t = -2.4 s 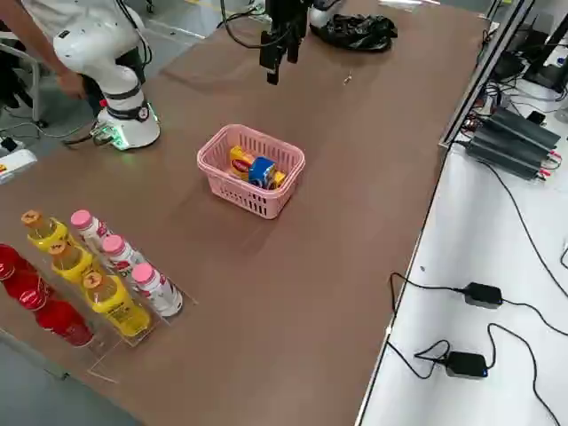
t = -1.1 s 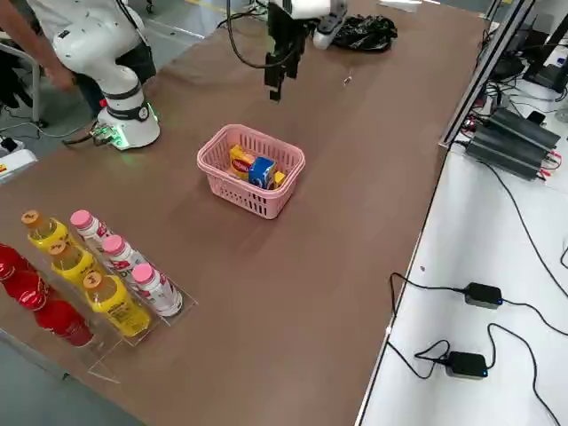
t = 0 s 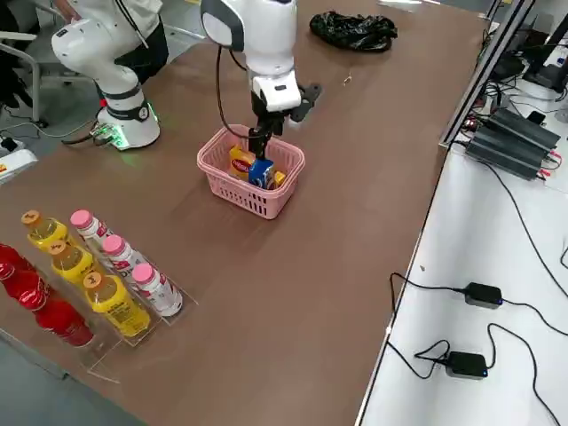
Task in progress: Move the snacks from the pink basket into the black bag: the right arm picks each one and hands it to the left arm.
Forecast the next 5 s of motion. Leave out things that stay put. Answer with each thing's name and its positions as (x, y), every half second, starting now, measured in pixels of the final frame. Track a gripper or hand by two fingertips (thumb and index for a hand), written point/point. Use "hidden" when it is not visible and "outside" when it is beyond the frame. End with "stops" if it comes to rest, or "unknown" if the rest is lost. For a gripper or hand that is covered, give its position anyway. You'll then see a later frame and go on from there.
robot's right gripper: (262, 158)/(277, 135) (256, 170)/(271, 148) (256, 173)/(270, 151) (260, 172)/(272, 150) (261, 176)/(272, 154) (256, 181)/(269, 159) (253, 184)/(266, 162) (252, 183)/(266, 162) (252, 183)/(266, 162) stops

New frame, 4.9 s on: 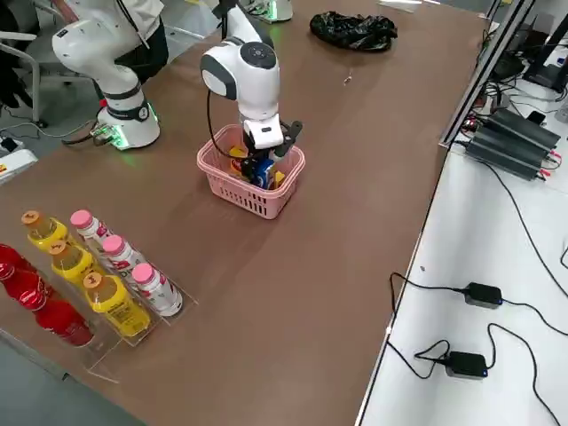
blue snack box: (261, 177) (260, 175) (260, 173) (259, 171) (259, 164) (259, 150) (264, 129) (282, 102) (301, 77) (322, 54) (342, 32)
robot's right gripper: (253, 179)/(264, 162) (254, 177)/(262, 165) (253, 175)/(261, 163) (253, 168)/(262, 156) (252, 158)/(261, 146) (253, 145)/(261, 132) (257, 121)/(265, 108) (272, 99)/(281, 85) (300, 70)/(309, 55) (323, 57)/(331, 42) (337, 36)/(345, 20)

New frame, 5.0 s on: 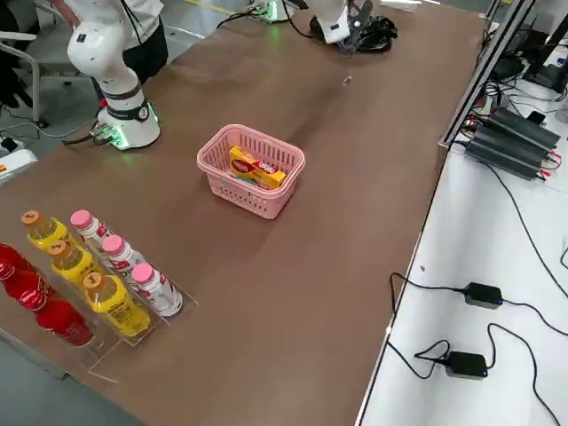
blue snack box: (342, 32) (350, 23) (359, 13) (364, 10) (365, 9) (366, 9) (368, 8) (369, 7) hidden hidden hidden
robot's left gripper: outside outside outside (379, 7)/outside (370, 12)/(355, 1) (367, 10)/(357, 2) (370, 9)/(360, 2) (377, 8)/(367, 0) outside outside (360, 5)/outside
robot's right gripper: (337, 36)/(345, 20) (345, 19)/(353, 4) (350, 11)/outside (351, 6)/outside (351, 5)/outside (352, 5)/outside (350, 8)/outside (350, 10)/outside (355, 34)/(368, 7) (348, 57)/(359, 30) (332, 75)/(339, 52)

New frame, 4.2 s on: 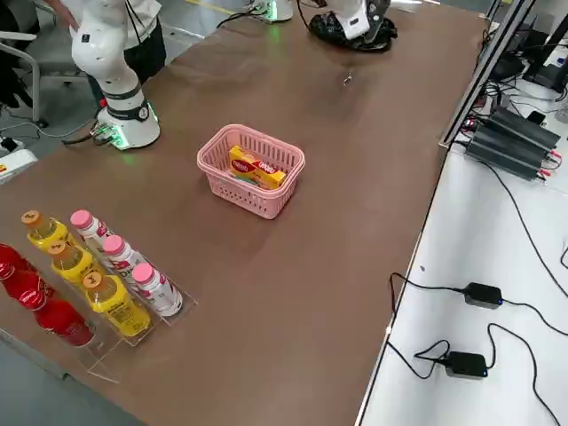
robot's left gripper: outside outside (358, 9)/(351, 2) (361, 13)/(354, 8) (357, 23)/(350, 18) (360, 25)/(349, 17) (374, 3)/outside outside outside outside outside
robot's right gripper: (353, 45)/(365, 17) (342, 64)/(351, 38) (328, 80)/(335, 59) (315, 105)/(325, 84) (295, 111)/(306, 91) (271, 118)/(285, 99) (258, 138)/(273, 118) (252, 149)/(267, 130) (249, 154)/(264, 135) (248, 159)/(263, 140) (248, 169)/(262, 150)

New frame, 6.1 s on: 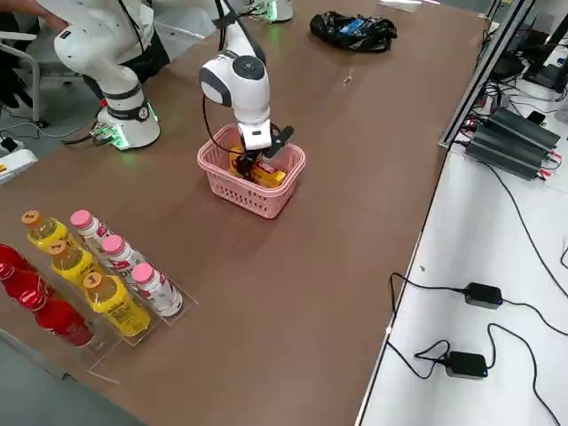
yellow snack box: (257, 170) (257, 170) (257, 170) (256, 170) (256, 170) (255, 170) (255, 169) (255, 168) (257, 158) (260, 146) (265, 130)
robot's right gripper: (249, 176)/(265, 158) (249, 177)/(265, 160) (251, 181)/(265, 164) (252, 182)/(266, 167) (254, 181)/(265, 169) (256, 179)/(263, 172) (258, 178)/(262, 173) (258, 174)/(262, 169) (261, 164)/(265, 159) (264, 155)/(267, 150) (262, 144)/(266, 138)

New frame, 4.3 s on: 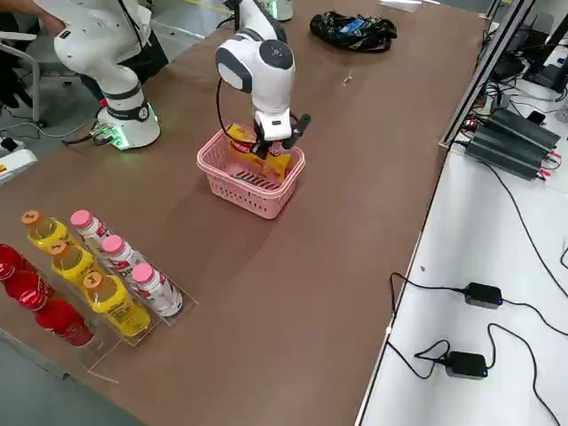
yellow snack box: (258, 152) (263, 136) (268, 121) (272, 106) (289, 77) (305, 49) (320, 37) (334, 36) (343, 32) (347, 28) (351, 25)
human hand: (66, 27)/(59, 37) (66, 28)/(60, 39) (66, 28)/(60, 40) (66, 29)/(60, 42) (67, 34)/(59, 44) (68, 40)/(57, 47) (69, 44)/(57, 49) stops
robot's right gripper: (263, 158)/(266, 153) (263, 151)/(267, 145) (263, 133)/(267, 128) (275, 111)/(280, 107) (289, 83)/(294, 80) (305, 50)/(311, 47) (321, 38)/(327, 36) (333, 34)/(339, 33) (340, 26)/(346, 25) (346, 18)/(352, 17) (347, 15)/(353, 14)

